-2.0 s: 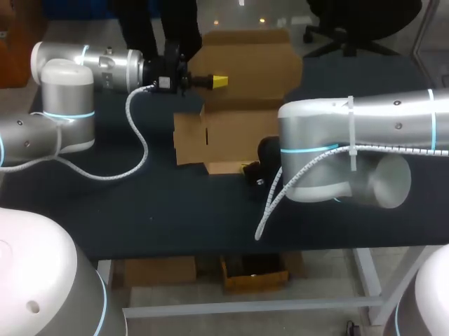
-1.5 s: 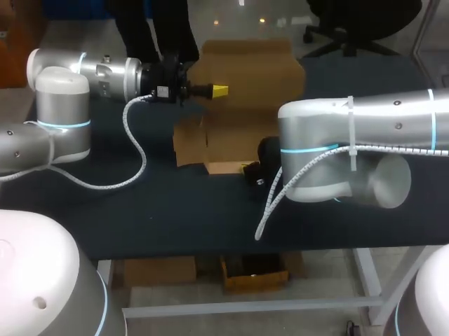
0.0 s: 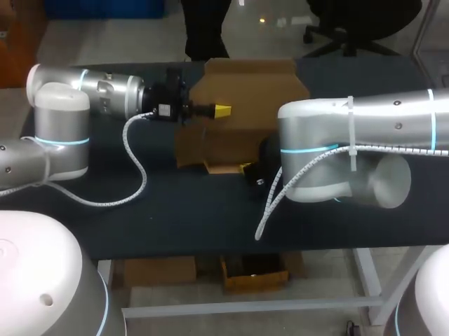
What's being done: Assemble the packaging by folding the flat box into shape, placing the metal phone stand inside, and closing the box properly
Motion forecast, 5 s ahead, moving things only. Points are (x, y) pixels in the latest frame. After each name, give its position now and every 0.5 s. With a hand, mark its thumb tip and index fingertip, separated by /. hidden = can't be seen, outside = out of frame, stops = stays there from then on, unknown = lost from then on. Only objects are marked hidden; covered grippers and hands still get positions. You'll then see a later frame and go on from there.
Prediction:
human hand: outside outside (258, 13)/(250, 24) (283, 19)/(274, 29) (314, 16)/(304, 25) outside outside outside outside outside outside
robot's right gripper: (248, 169) (248, 169) (248, 169) (248, 169) (248, 169) (248, 169) (248, 169) (248, 169) (251, 171) (266, 179) (288, 186)

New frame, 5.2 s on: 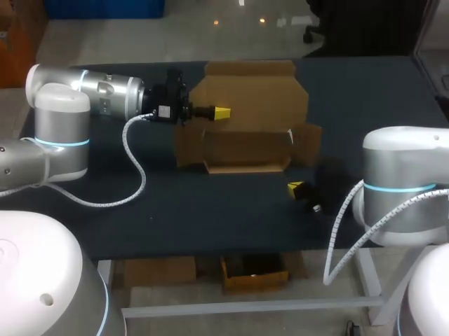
human hand: outside outside outside outside outside outside (374, 7)/(381, 5) (385, 5)/(393, 4) outside outside outside
robot's right gripper: (295, 188) (313, 187) (326, 185) (334, 178) (338, 167) (331, 159) (322, 151) (317, 147) (313, 147) (312, 150) (310, 155)

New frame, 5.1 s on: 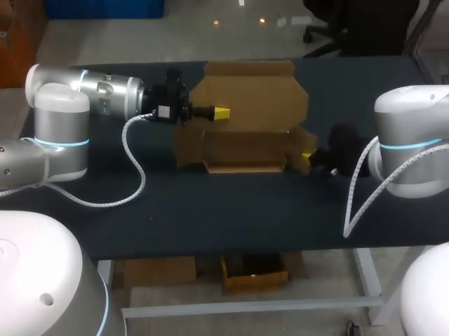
robot's right gripper: (310, 156) (305, 158) (298, 162) (295, 167) (287, 168) (289, 175) (300, 184) (306, 187) (311, 185) (325, 183) (331, 184)

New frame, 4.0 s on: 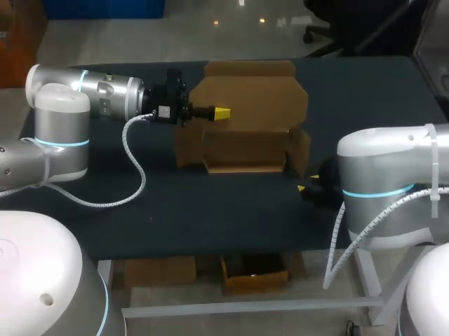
robot's right gripper: (311, 185) (325, 183) (331, 184) (332, 185) (330, 184) (329, 182) (326, 174) (316, 166) (308, 160) (303, 157) (297, 158)

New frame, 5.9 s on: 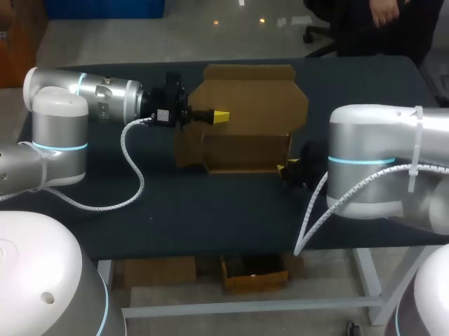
human hand: (372, 14)/(377, 27) outside outside outside outside (346, 3)/(349, 8) (354, 3)/(357, 10) outside outside outside outside
robot's right gripper: (289, 166) (285, 170) (288, 177) (294, 184) (302, 187) (306, 178) (303, 169) (301, 161) (299, 158) stops

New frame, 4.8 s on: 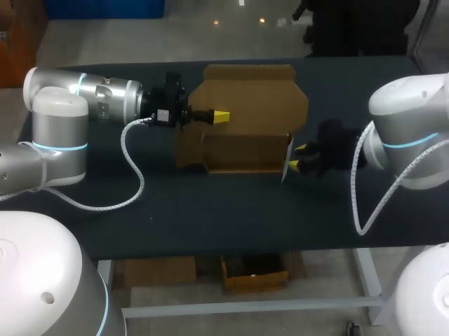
human hand: outside outside outside outside (161, 5)/(149, 9) (95, 17)/(84, 22) (34, 9)/(25, 14) outside outside outside outside
robot's right gripper: (298, 157) (299, 155) (297, 155) (294, 154) (292, 155) (290, 154) (288, 153) (286, 153) stops

